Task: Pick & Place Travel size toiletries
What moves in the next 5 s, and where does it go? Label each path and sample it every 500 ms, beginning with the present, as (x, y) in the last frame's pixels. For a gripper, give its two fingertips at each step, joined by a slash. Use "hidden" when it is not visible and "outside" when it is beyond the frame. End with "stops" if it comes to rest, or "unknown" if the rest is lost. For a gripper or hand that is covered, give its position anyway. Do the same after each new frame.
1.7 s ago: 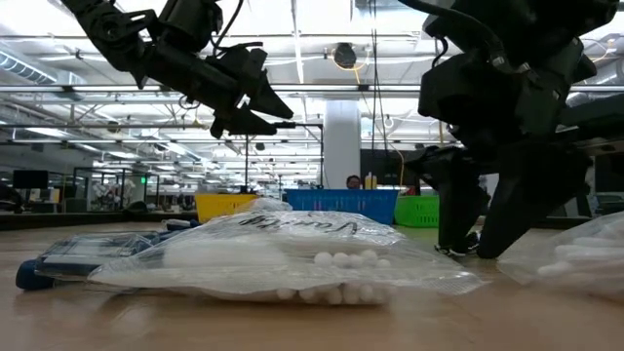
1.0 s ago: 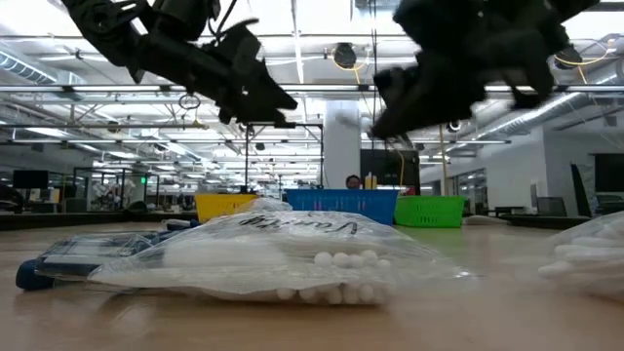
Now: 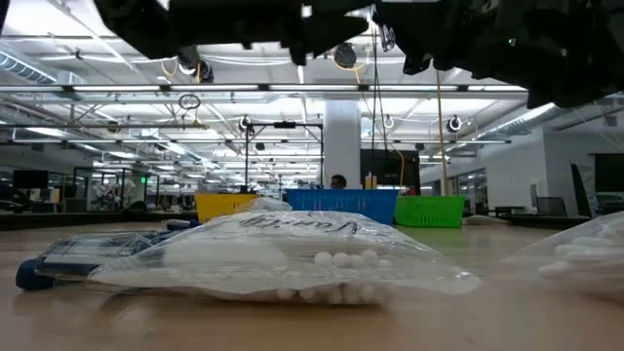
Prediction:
small black hair clips: (386, 32) (385, 37) (374, 34) (311, 46) (231, 159) hidden hidden hidden hidden hidden hidden
wrapped blue toothbrush: (265, 211) (265, 211) (265, 211) (265, 211) (265, 211) (265, 211) (265, 211) (265, 211) (265, 211) (263, 212) (250, 220)
robot's left gripper: (369, 22)/outside (382, 9)/outside (386, 0)/outside (314, 26)/(315, 25) (237, 156)/(239, 156) (225, 164)/(238, 162) (270, 146)/(273, 129) (269, 129)/(277, 115) (275, 202)/(286, 198) (268, 208)/(281, 203) (257, 232)/(267, 230)
robot's right gripper: (372, 30)/(370, 32) (371, 37)/(369, 39) (370, 38)/(368, 40) (376, 67)/(368, 88) (395, 61)/(385, 83) (395, 67)/(385, 88) (395, 77)/(384, 97) (394, 69)/(383, 89) (393, 64)/(383, 86) stops

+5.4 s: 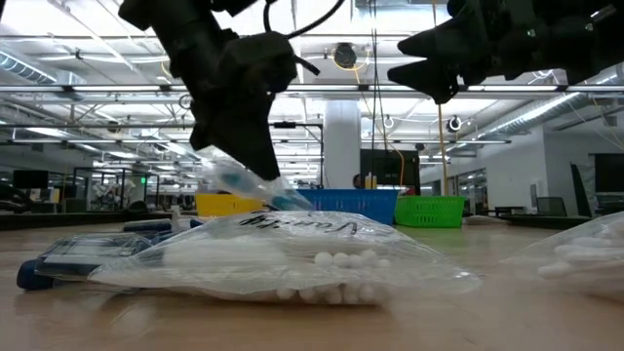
wrapped blue toothbrush: (257, 188) (273, 96) hidden hidden hidden (355, 74) (413, 160) (418, 180) (439, 189) (451, 194) (451, 194)
robot's left gripper: (277, 179)/(278, 179) (289, 85)/(289, 85) outside outside outside outside (287, 23)/(287, 22) (285, 45)/(285, 45) (283, 52)/(284, 51) (252, 85)/(253, 85) (262, 170)/(262, 170)
robot's right gripper: (393, 65)/(383, 88) (393, 66)/(383, 88) (387, 22)/(376, 54) outside/(366, 11) outside (359, 65)/(358, 66) (405, 140)/(406, 139) (412, 159)/(418, 157) (397, 143)/(416, 137) (382, 107)/(383, 119) (419, 42)/(398, 67)

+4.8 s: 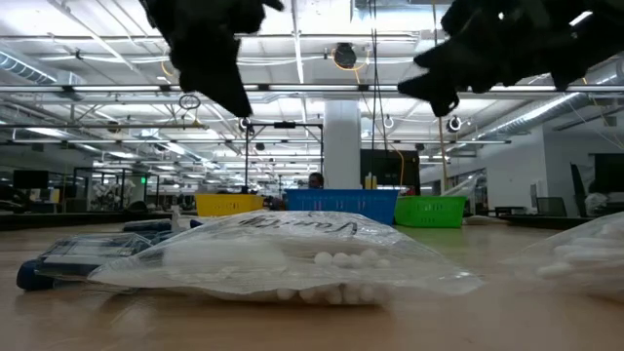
wrapped teal toothbrush: (239, 226) (239, 226) (239, 227) (238, 228) (269, 149) (307, 90) (344, 41) (359, 37) stops
robot's left gripper: (251, 120)/(252, 119) (249, 210)/(250, 210) (239, 225)/(246, 225) (227, 253)/(231, 254) (250, 169)/(250, 169) (274, 119)/(274, 119) (347, 38)/(347, 38) (369, 51)/(370, 50) stops
robot's right gripper: (408, 80)/(393, 102) (436, 50)/(412, 74) (434, 64)/(412, 86) (434, 69)/(413, 90) (434, 70)/(413, 91) (428, 83)/(409, 103) (400, 55)/(388, 77) (380, 26)/(366, 50) (385, 34)/(366, 62) (371, 22)/(357, 49) (362, 30)/(360, 35)

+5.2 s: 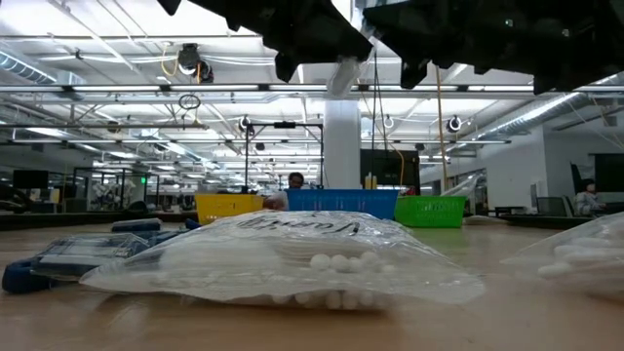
wrapped teal toothbrush: (362, 41) (361, 86) (401, 140) (426, 175) (427, 179) (432, 180) (452, 176) (457, 184) (457, 185) (457, 185) hidden
robot's left gripper: (368, 56)/(370, 53) outside (238, 98)/(246, 99) (224, 139)/(233, 141) (228, 141)/(236, 142) (228, 142)/(236, 143) (228, 142)/(236, 143) (229, 141)/(237, 142) (234, 140)/(242, 139) (247, 139)/(254, 132) (282, 162)/(285, 150)
robot's right gripper: (360, 36)/(359, 38) (353, 89)/(353, 90) (402, 151)/(403, 151) (416, 175)/(419, 175) (413, 174)/(422, 176) (410, 165)/(431, 168) (390, 126)/(406, 132) (377, 109)/(378, 117) (373, 121)/(370, 124) (381, 216)/(372, 218) (391, 235)/(378, 231)

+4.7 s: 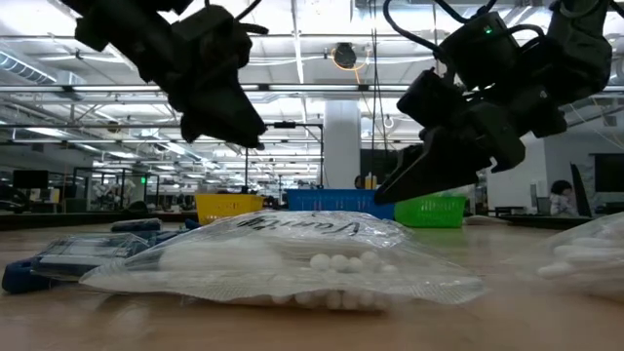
wrapped orange toothbrush: hidden hidden hidden (392, 232) (417, 207) (441, 181) (457, 169) (459, 176) (458, 181) stops
blue plastic basket: (342, 208) (336, 208) (331, 208) (325, 208) (325, 208) (325, 208) (325, 208) (325, 208) (325, 208) (320, 207) (300, 207)
blue razor with clear cap: (80, 262) (71, 263) (62, 264) (53, 264) stops
robot's left gripper: (262, 145)/(266, 135) (288, 162)/(291, 151) (290, 163)/(294, 153) (287, 166)/(290, 156) (287, 166)/(289, 158) (288, 165)/(289, 157) (288, 165)/(289, 157) (288, 166)/(290, 157) (311, 140)/(316, 135) (299, 195)/(304, 197) (308, 193)/(311, 194)
robot's right gripper: (380, 211)/(369, 213) (396, 249)/(382, 244) (398, 278)/(386, 272) (399, 248)/(397, 247) (400, 134)/(399, 134) (441, 141)/(443, 140) (455, 177)/(457, 177) (446, 175)/(456, 171) (401, 118)/(406, 124) (398, 100)/(400, 109) (398, 100)/(400, 108)

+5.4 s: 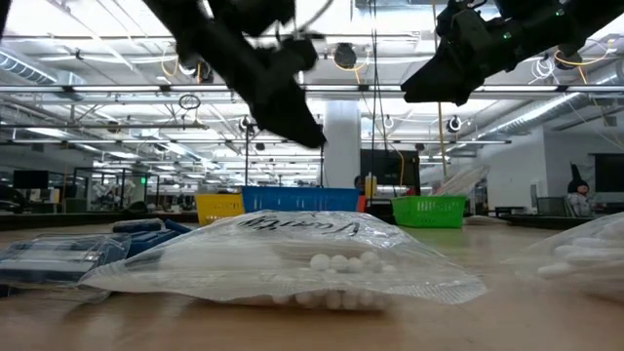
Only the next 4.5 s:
wrapped green toothbrush: hidden hidden hidden hidden (265, 228) (302, 175) (342, 121) (346, 116) stops
robot's left gripper: (320, 149)/(324, 147) (239, 111)/(244, 106) (215, 176)/(204, 170) (205, 245)/(189, 249) (199, 248)/(194, 249) (254, 169)/(253, 169) (301, 130)/(300, 130) (297, 130)/(296, 129) (297, 129)/(297, 129) (302, 116)/(301, 115)
robot's right gripper: (398, 100)/(399, 108) (391, 101)/(383, 113) (399, 68)/(381, 86) (399, 69)/(381, 87) (399, 69)/(382, 87) (391, 76)/(376, 93) (372, 128)/(361, 138) (363, 127)/(357, 133) (368, 129)/(363, 133) (370, 144)/(369, 144)

